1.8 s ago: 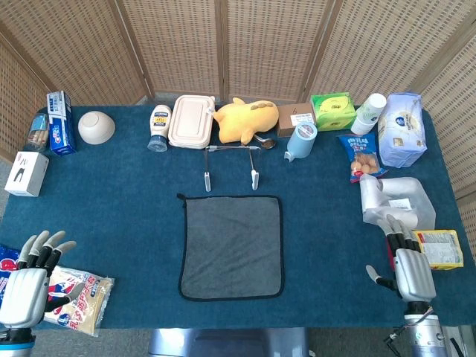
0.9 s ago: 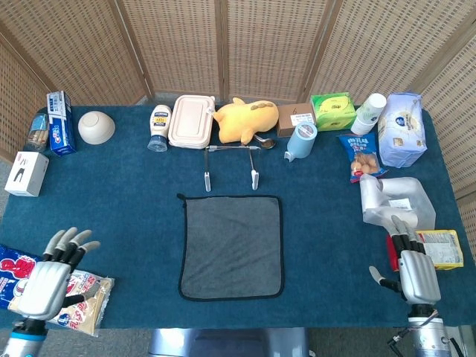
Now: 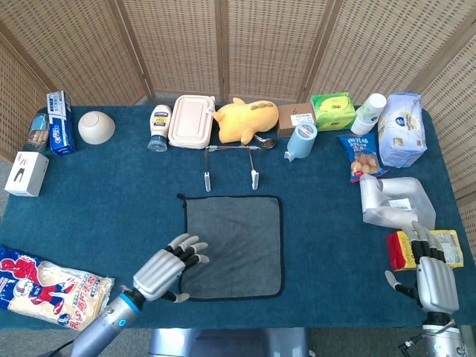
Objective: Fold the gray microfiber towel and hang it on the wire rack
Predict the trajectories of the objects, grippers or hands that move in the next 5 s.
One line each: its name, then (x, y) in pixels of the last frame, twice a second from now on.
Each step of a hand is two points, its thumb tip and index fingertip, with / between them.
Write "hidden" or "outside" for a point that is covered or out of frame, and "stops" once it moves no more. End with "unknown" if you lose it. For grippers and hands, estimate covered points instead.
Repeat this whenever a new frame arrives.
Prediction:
left robot hand: (188, 296)/(208, 260) (212, 300)/(233, 267) (225, 305)/(248, 273) (231, 302)/(253, 270) (231, 299)/(254, 267) (235, 300)/(257, 268) (238, 296)/(257, 263) (239, 287)/(254, 265) (238, 282)/(249, 268) (238, 276)/(244, 269) (238, 264)/(243, 259)
right robot hand: (386, 271)/(403, 227) (394, 271)/(412, 228) (396, 272)/(416, 227) (401, 273)/(421, 228) (402, 273)/(422, 228) (405, 274)/(425, 230) (406, 275)/(428, 231) (408, 275)/(430, 231) (408, 276)/(431, 232) (409, 276)/(432, 233) (411, 277)/(434, 234)

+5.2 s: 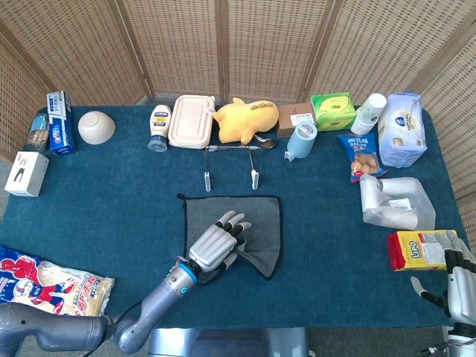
gray and blue microfiber towel: (232, 236) (231, 230) (231, 224) stops
left robot hand: (236, 254)/(241, 249) (230, 234)/(235, 228) (231, 218)/(236, 213) (232, 214)/(237, 208) (233, 212)/(239, 202) (231, 213)/(242, 191) (230, 213)/(243, 187) (232, 217)/(247, 186) (225, 228)/(238, 195) (199, 248)/(215, 220) (190, 253)/(205, 226)
right robot hand: (412, 277)/(435, 234) (413, 278)/(437, 235) (416, 280)/(440, 236) (418, 281)/(443, 237) (419, 281)/(444, 237) (419, 281)/(444, 237) (418, 281)/(442, 237) (415, 280)/(440, 236) (405, 276)/(427, 232) (394, 271)/(412, 226) (395, 271)/(414, 227)

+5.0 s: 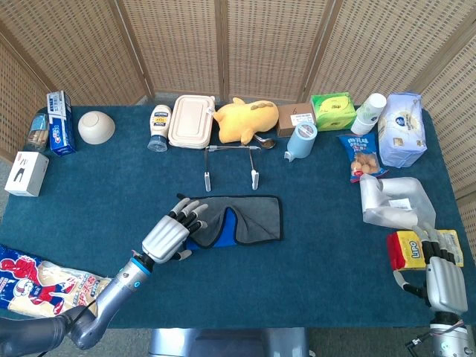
left robot hand: (190, 253)/(205, 226) (200, 251)/(213, 227) (206, 245)/(213, 229) (203, 239)/(206, 229) (199, 228)/(199, 222) (196, 217)/(194, 211) (193, 210)/(191, 203) (194, 207)/(193, 199) (194, 204)/(193, 195) (191, 205)/(194, 185) (189, 207)/(194, 170)
right robot hand: (395, 271)/(414, 227) (400, 273)/(419, 228) (404, 274)/(424, 229) (406, 275)/(427, 231) (407, 275)/(429, 231) (408, 275)/(431, 231) stops

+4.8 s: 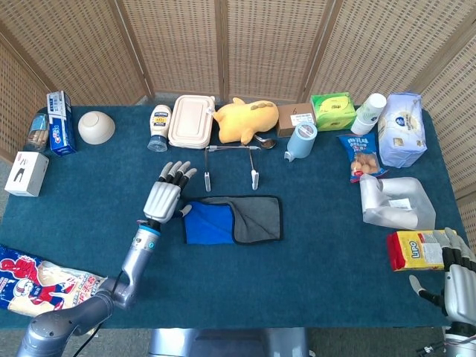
left robot hand: (190, 207)/(196, 170) (187, 206)/(192, 170) (186, 205)/(191, 170) (191, 209)/(195, 173) (138, 234)/(141, 196) (112, 248)/(112, 212) (94, 260)/(92, 224) (103, 259)/(102, 222) stops
right robot hand: (411, 276)/(434, 231) (410, 276)/(433, 231) (410, 276)/(432, 231) (396, 271)/(414, 224) (369, 258)/(378, 208) (325, 260)/(320, 214) (286, 260)/(271, 218) (268, 257)/(251, 217) (253, 250)/(236, 213) (249, 245)/(231, 208) (251, 236)/(237, 198)

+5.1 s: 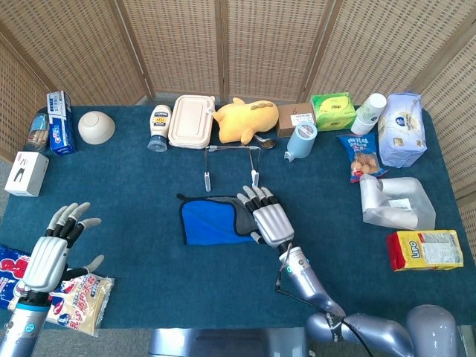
left robot hand: (103, 257)/(100, 221) (101, 257)/(99, 220) (99, 257)/(96, 220) (97, 256)/(94, 220) (96, 256)/(93, 220) (96, 257)/(92, 221) (95, 258)/(91, 221) (96, 258)/(96, 222) (95, 255)/(100, 222) (109, 240)/(121, 212) (136, 230)/(155, 205)
right robot hand: (251, 234)/(238, 196) (253, 235)/(240, 201) (248, 232)/(240, 210) (246, 226)/(244, 217) (253, 217)/(254, 212) (266, 210)/(266, 203) (274, 208)/(269, 189) (281, 209)/(275, 179) (306, 214)/(302, 180) (336, 225)/(335, 190) (352, 230)/(353, 193)

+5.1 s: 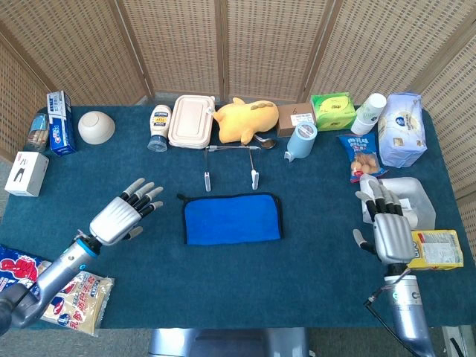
left robot hand: (141, 228)/(162, 204) (162, 226)/(184, 204) (172, 223)/(195, 202) (180, 222)/(204, 201) (186, 222)/(211, 200) (192, 221)/(216, 197) (189, 221)/(212, 198) (185, 221)/(205, 199) (193, 222)/(219, 199) (197, 220)/(220, 199) (196, 218)/(219, 197)
right robot hand: (354, 231)/(356, 193) (364, 232)/(369, 195) (368, 233)/(373, 195) (371, 234)/(378, 196) (375, 235)/(383, 197) (377, 236)/(386, 198) (377, 237)/(386, 198) (378, 237)/(386, 198) (381, 238)/(390, 199) stops

